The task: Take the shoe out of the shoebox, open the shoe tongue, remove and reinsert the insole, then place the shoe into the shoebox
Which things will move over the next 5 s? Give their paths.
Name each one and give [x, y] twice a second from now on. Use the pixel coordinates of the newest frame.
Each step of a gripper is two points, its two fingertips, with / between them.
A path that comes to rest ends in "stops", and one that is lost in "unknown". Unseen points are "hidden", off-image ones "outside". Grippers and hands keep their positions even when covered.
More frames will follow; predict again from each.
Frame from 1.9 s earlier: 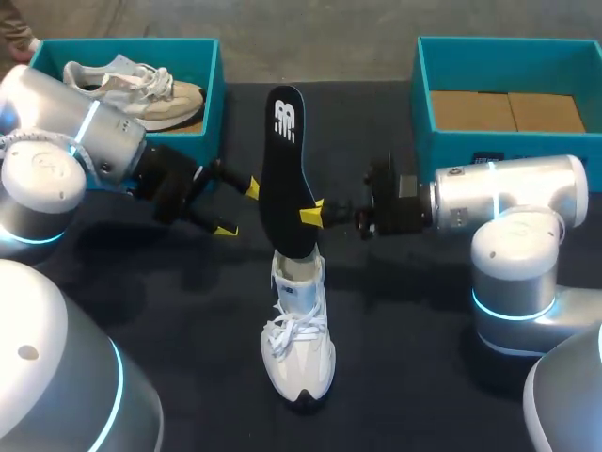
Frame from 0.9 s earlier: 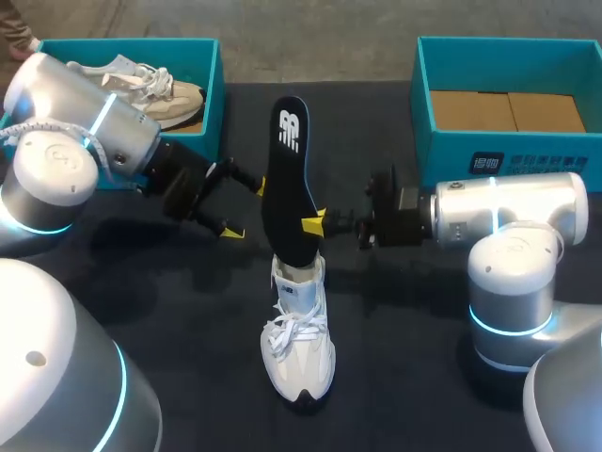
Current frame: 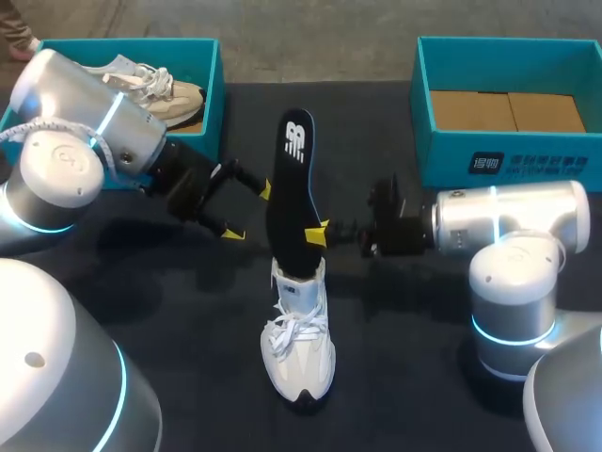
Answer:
black insole: [293, 198] [294, 204] [295, 211] [295, 215] [294, 220] [293, 224] [292, 228] [293, 231] [291, 231] [295, 228] [297, 229]
robot's right gripper: [307, 234]/[307, 234] [305, 243]/[306, 242] [305, 249]/[305, 249] [306, 256]/[306, 255] [305, 258]/[305, 258] [305, 266]/[305, 265] [305, 266]/[305, 265] [307, 271]/[307, 270] [303, 270]/[302, 270] [303, 268]/[303, 265] [303, 258]/[303, 253]

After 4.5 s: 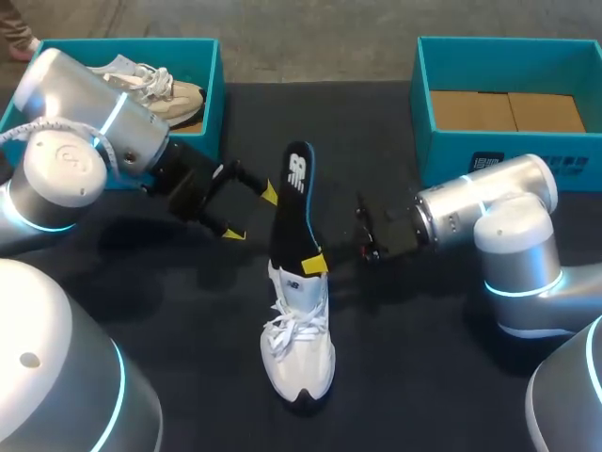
black insole: [295, 228] [297, 229] [297, 229] [296, 228] [293, 228] [293, 233] [295, 238] [294, 248] [293, 255] [293, 263] [294, 266]
robot's right gripper: [303, 268]/[303, 265] [303, 258]/[303, 253] [303, 244]/[303, 240] [302, 230]/[302, 228] [299, 231]/[299, 231] [300, 237]/[300, 236] [303, 241]/[304, 241] [302, 252]/[302, 252] [301, 259]/[301, 259] [300, 271]/[300, 271] [297, 266]/[299, 264]

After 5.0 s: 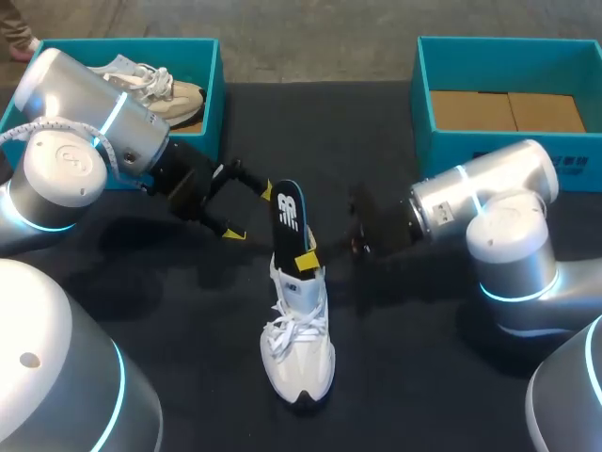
black insole: [294, 266] [296, 266] [296, 267] [295, 272] [295, 282] [295, 292] [295, 297] [297, 297] [297, 300] [298, 306] [298, 315]
robot's right gripper: [297, 265]/[299, 262] [298, 248]/[299, 246] [295, 233]/[296, 233] [295, 238]/[295, 238] [296, 251]/[296, 251] [296, 263]/[297, 263] [295, 268]/[296, 268] [292, 251]/[295, 248] [289, 240]/[290, 239] [291, 253]/[291, 253] [292, 261]/[293, 261]

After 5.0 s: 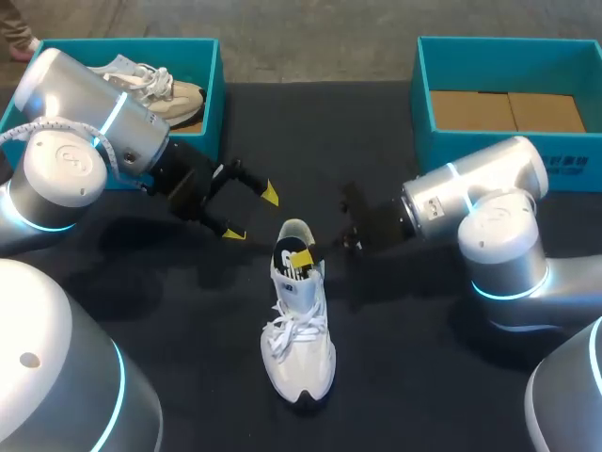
black insole: [298, 315] [299, 315] [299, 319] [304, 314] [314, 310] stops
white sneaker: [298, 318] [298, 318] [298, 318] [303, 314] [314, 307] stops
robot's right gripper: [292, 262]/[293, 262] [291, 245]/[294, 242] [290, 251]/[291, 251] [286, 244]/[290, 241] [281, 233]/[289, 226] [282, 236]/[289, 230] [290, 224]/[291, 224] [296, 219]/[296, 219] [296, 218]/[296, 218] [302, 223]/[302, 223] [308, 227]/[308, 227]

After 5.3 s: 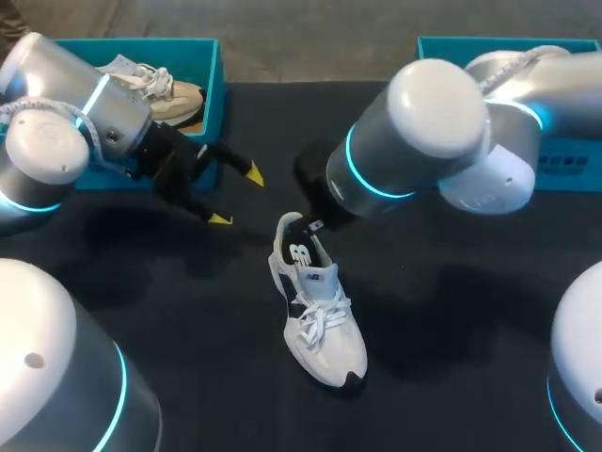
robot's left gripper: [261, 184]/[233, 218] [227, 169]/[198, 205] [198, 162]/[169, 200] [186, 155]/[157, 194] [186, 155]/[157, 194] [178, 153]/[148, 191] stops
robot's right gripper: [310, 229]/[310, 229] [299, 234]/[299, 234] [303, 241]/[303, 241] [304, 241]/[304, 241] [305, 243]/[305, 243] [307, 244]/[307, 244] [305, 247]/[305, 247] [301, 252]/[301, 252] [306, 248]/[306, 248] [311, 250]/[311, 250] [311, 250]/[311, 250]

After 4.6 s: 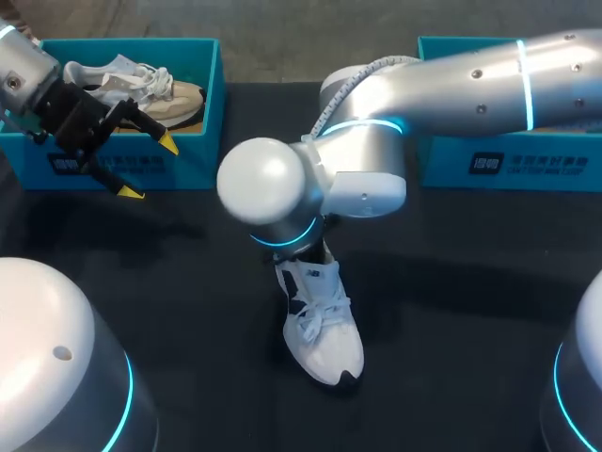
robot's right gripper: [309, 252]/[309, 252] [311, 248]/[311, 248] [309, 247]/[309, 247] [308, 250]/[312, 248] [304, 263]/[317, 257] [292, 274]/[328, 259] [288, 279]/[335, 261] [288, 287]/[336, 269] [286, 294]/[335, 275] [281, 293]/[332, 273] [291, 287]/[323, 274]

